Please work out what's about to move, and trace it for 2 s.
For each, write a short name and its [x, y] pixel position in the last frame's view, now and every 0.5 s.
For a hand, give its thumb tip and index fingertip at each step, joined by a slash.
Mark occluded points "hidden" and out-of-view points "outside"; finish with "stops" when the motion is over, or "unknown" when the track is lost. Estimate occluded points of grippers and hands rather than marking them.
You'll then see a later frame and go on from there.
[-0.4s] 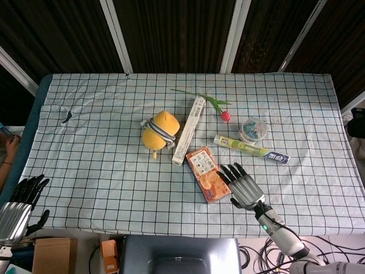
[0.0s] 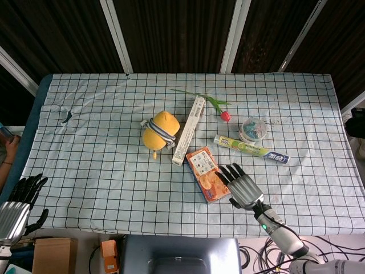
right robot hand: [230, 199]/[215, 172] [231, 200]/[216, 175] [230, 197]/[215, 176] [242, 197]/[230, 174] [289, 212]/[289, 182]

